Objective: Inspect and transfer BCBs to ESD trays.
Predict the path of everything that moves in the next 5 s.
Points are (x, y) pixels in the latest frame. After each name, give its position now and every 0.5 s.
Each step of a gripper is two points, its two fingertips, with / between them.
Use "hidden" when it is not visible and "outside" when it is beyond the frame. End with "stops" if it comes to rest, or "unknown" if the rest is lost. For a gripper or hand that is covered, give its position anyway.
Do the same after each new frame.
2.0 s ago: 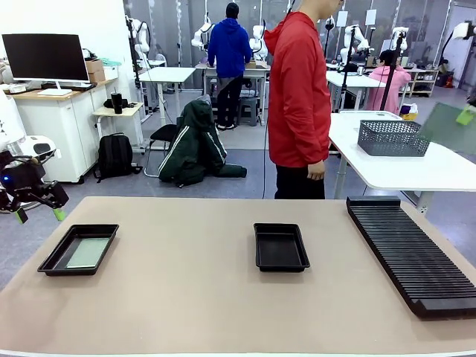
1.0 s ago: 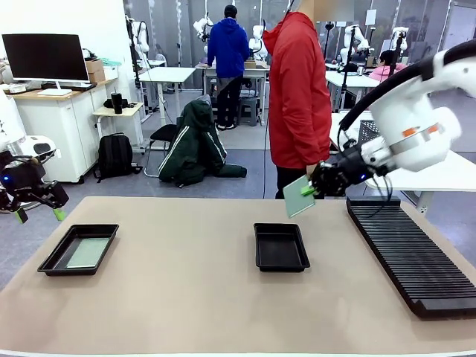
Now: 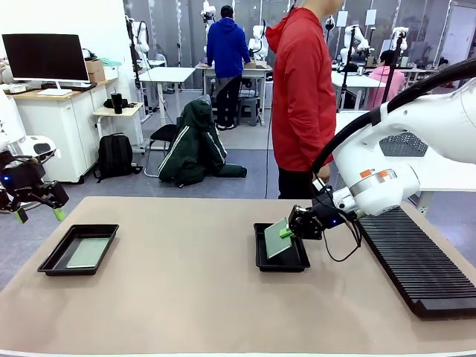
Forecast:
green circuit board: (278, 238) (277, 241) (277, 244) (279, 246) (280, 249) stops
robot's left gripper: (61, 219)/(28, 220) (61, 219)/(28, 220) (61, 219)/(28, 220) (61, 219)/(28, 220) (61, 219)/(28, 220) (61, 219)/(28, 220) (61, 219)/(28, 220) (61, 219)/(28, 220) (61, 219)/(28, 220) (61, 219)/(28, 220) (70, 208)/(37, 209)
robot's right gripper: (281, 234)/(281, 234) (280, 241)/(280, 240) (281, 241)/(279, 240) (286, 246)/(279, 239) (294, 244)/(279, 233) (319, 236)/(291, 226) (330, 224)/(299, 218) (330, 224)/(299, 218) (330, 224)/(299, 218) (330, 224)/(299, 218) (334, 218)/(304, 208)

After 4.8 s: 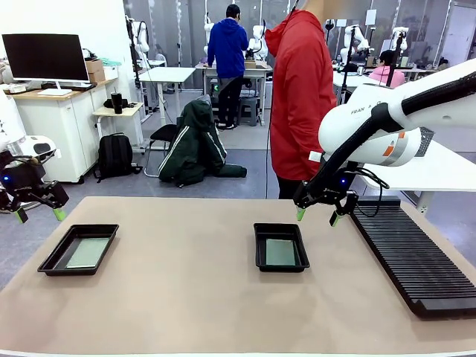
robot's left gripper: (61, 218)/(29, 220) (108, 187)/(74, 187) (200, 192)/(165, 191) (250, 213)/(218, 212) (265, 231)/(235, 231) (271, 238)/(242, 238) (272, 239)/(243, 240) (262, 243)/(252, 243) (260, 244)/(259, 244) stops
robot's right gripper: (330, 224)/(299, 217) (357, 210)/(331, 193) (396, 222)/(374, 203) (399, 224)/(378, 207) stops

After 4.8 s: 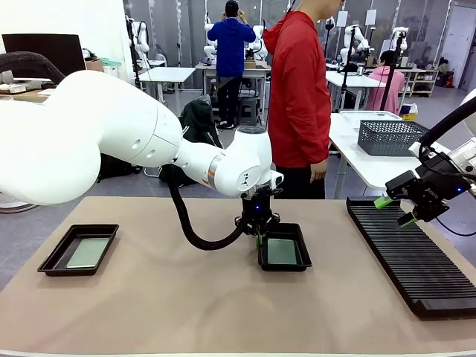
green circuit board: (282, 251) (276, 249) (270, 247) (251, 247) (208, 246) (173, 246) (157, 251) (149, 256) stops
black plastic tray: (282, 247) (276, 245) (269, 242) (249, 242) (203, 241) (167, 241) (151, 245) (143, 250) stops
robot's left gripper: (260, 243)/(259, 243) (261, 244)/(260, 244) (256, 239)/(255, 239) (231, 236)/(230, 236) (188, 235)/(187, 235) (150, 234)/(149, 234) (133, 238)/(132, 238) (125, 244)/(124, 244) (126, 246)/(121, 247) (135, 241)/(117, 242) (137, 228)/(106, 228)

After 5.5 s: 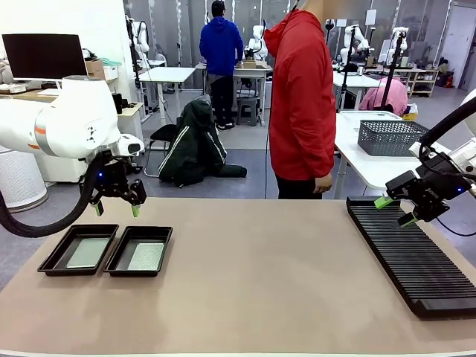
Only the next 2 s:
robot's left gripper: (135, 217)/(103, 215) (134, 208)/(102, 206) stops

